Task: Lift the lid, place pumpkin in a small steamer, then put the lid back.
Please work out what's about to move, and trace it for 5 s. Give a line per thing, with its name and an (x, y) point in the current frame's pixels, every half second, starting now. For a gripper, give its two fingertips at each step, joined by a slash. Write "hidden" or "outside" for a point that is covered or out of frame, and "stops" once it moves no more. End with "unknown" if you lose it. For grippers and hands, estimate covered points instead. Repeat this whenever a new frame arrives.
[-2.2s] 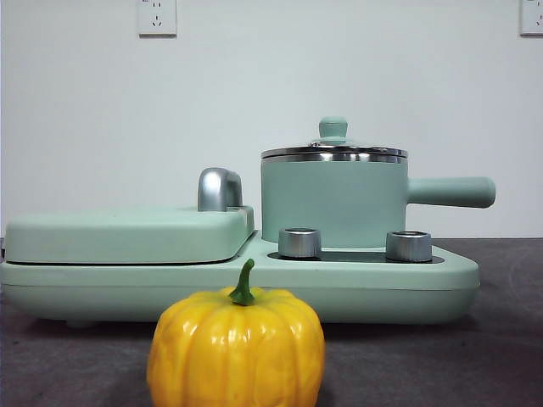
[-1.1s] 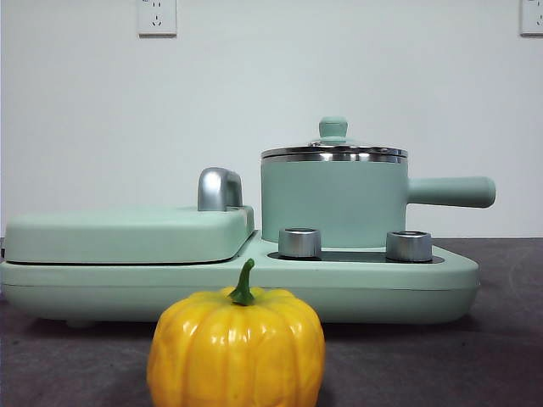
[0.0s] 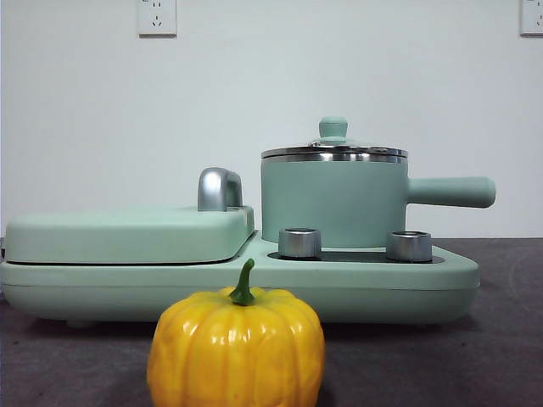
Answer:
left gripper: outside outside outside (62, 37)/(59, 41) (106, 62)/(103, 65) (139, 68)/(120, 70) (170, 47)/(146, 52) (210, 47)/(186, 54) (264, 73)/(238, 79) (323, 72)/(296, 82) (350, 96)/(322, 103)
right gripper: outside outside outside (515, 61)/(520, 64) (480, 77)/(485, 79) (450, 81)/(470, 80) (443, 81)/(469, 79) (443, 81)/(469, 79) stops

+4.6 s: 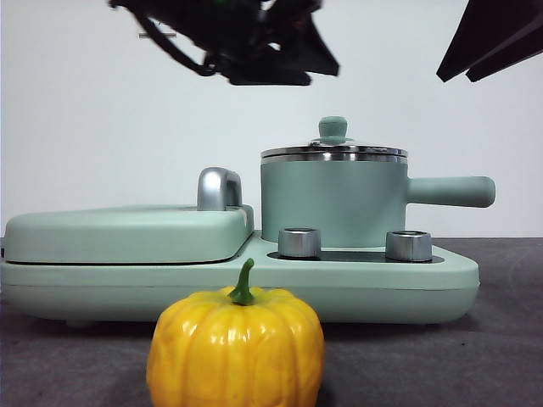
glass lid with green knob: (334, 146) (334, 146) (334, 146) (334, 146) (322, 117) (212, 88) (105, 73) (77, 64) (74, 63) stops
yellow pumpkin: (236, 350) (236, 350) (236, 350) (236, 350) (236, 350) (236, 350) (236, 350) (236, 350) (239, 351) (259, 336) (359, 212)
left gripper: (338, 71)/(310, 81) (354, 103)/(325, 110) (359, 124)/(332, 129) (354, 132)/(330, 135) (340, 100)/(319, 103) (233, 68)/(212, 71) (133, 53)/(111, 57) (107, 44)/(84, 48) (104, 43)/(80, 47) stops
right gripper: (440, 78)/(470, 79) (440, 78)/(470, 79) (440, 78)/(470, 79) (440, 78)/(470, 79) (440, 78)/(470, 79) (432, 75)/(460, 79) (382, 74)/(407, 88) (293, 165)/(318, 170) (255, 292)/(282, 274) (252, 373)/(281, 339) (346, 209)/(399, 198)

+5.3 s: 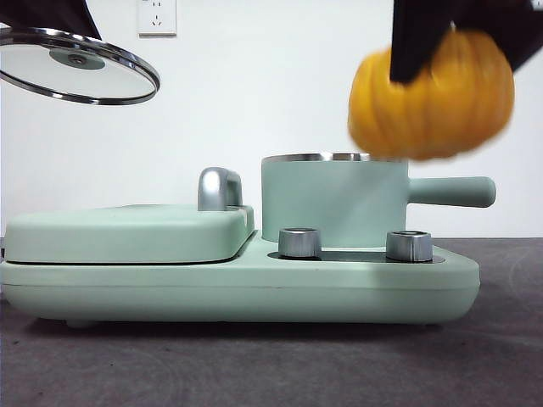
glass lid with green knob: (73, 64) (73, 64) (73, 64) (73, 64) (73, 64) (73, 64) (73, 64) (83, 60) (137, 67) (225, 84) (294, 105)
yellow pumpkin: (431, 94) (377, 57) (328, 131) hidden hidden hidden hidden hidden hidden hidden hidden
left gripper: (102, 44)/(79, 47) (102, 44)/(79, 47) (102, 44)/(79, 47) (102, 44)/(79, 47) (102, 44)/(79, 47) (102, 44)/(79, 47) (102, 44)/(79, 47) (112, 39)/(89, 44) (162, 43)/(140, 48) (245, 60)/(224, 65) (310, 83)/(290, 88)
right gripper: (401, 79)/(492, 82) (346, 46)/(422, 59) (302, 124)/(364, 130) (295, 197)/(351, 200) (294, 208)/(347, 213) (295, 130)/(346, 142) (317, 35)/(362, 51) (371, 13)/(416, 32) (452, 14)/(499, 35) (511, 7)/(539, 30) (534, 13)/(541, 35)

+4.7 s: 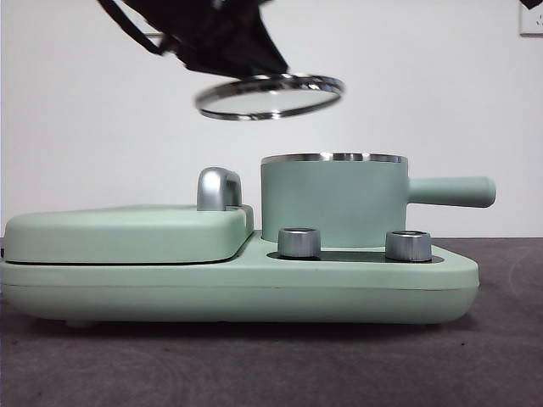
glass lid with green knob: (269, 93) (315, 115) (323, 133) (332, 139) (335, 143) stops
left gripper: (287, 70)/(266, 75) (330, 95)/(311, 100) (338, 115)/(319, 119) (348, 121)/(327, 126) (352, 128)/(332, 131) (351, 130)/(331, 133) (351, 132)/(331, 136) (352, 134)/(330, 137) (344, 122)/(318, 128) (292, 113)/(258, 126) (187, 134)/(148, 152)
right gripper: (529, 7)/(541, 30) (539, 18)/(541, 39) (541, 21)/(541, 42) (541, 22)/(541, 43) (541, 23)/(541, 44) (541, 23)/(541, 44) (541, 23)/(541, 44) (541, 23)/(541, 44) (541, 23)/(541, 44) (541, 26)/(541, 47) (507, 47)/(531, 66)

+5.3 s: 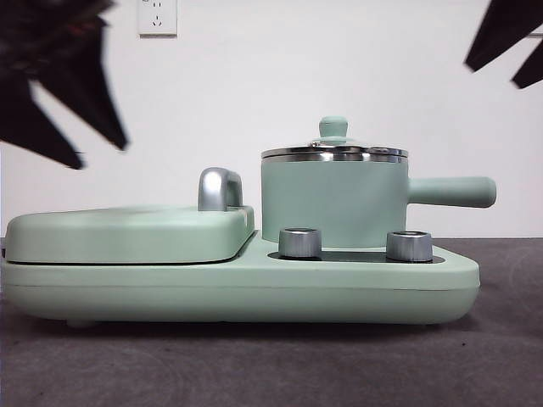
left gripper: (125, 147)/(81, 166) (48, 66)/(5, 87) (26, 65)/(22, 70) (26, 65)/(22, 70) outside outside outside outside outside outside outside
right gripper: (469, 68)/(517, 85) (424, 86)/(471, 100) (433, 79)/(440, 81) (434, 79)/(441, 81) (434, 79)/(441, 81) (434, 79)/(441, 81) (434, 79)/(441, 81) (434, 79)/(441, 81) (434, 79)/(441, 81) (447, 77)/(454, 80) (506, 69)/(512, 72)

